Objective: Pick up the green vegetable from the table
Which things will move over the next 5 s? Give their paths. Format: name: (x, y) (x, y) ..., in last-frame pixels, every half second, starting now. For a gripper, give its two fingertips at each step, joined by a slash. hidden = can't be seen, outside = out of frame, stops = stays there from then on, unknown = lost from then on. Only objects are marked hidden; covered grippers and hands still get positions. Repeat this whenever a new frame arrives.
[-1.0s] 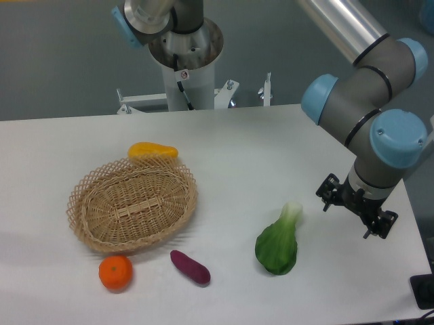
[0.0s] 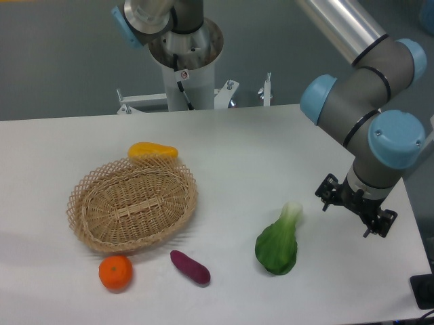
green bok choy: (279, 242) (279, 242) (279, 242) (279, 242) (279, 242) (279, 242) (277, 242) (290, 238) (306, 235) (334, 236) (347, 239)
gripper: (364, 232)/(328, 208) (362, 233)/(324, 209) (325, 225)/(291, 201) (313, 225)/(282, 203) (305, 224)/(275, 202) (303, 228)/(273, 208) (292, 223)/(284, 217) (298, 218)/(292, 215) (316, 211)/(310, 207) (345, 210)/(338, 207) (357, 213)/(351, 210)

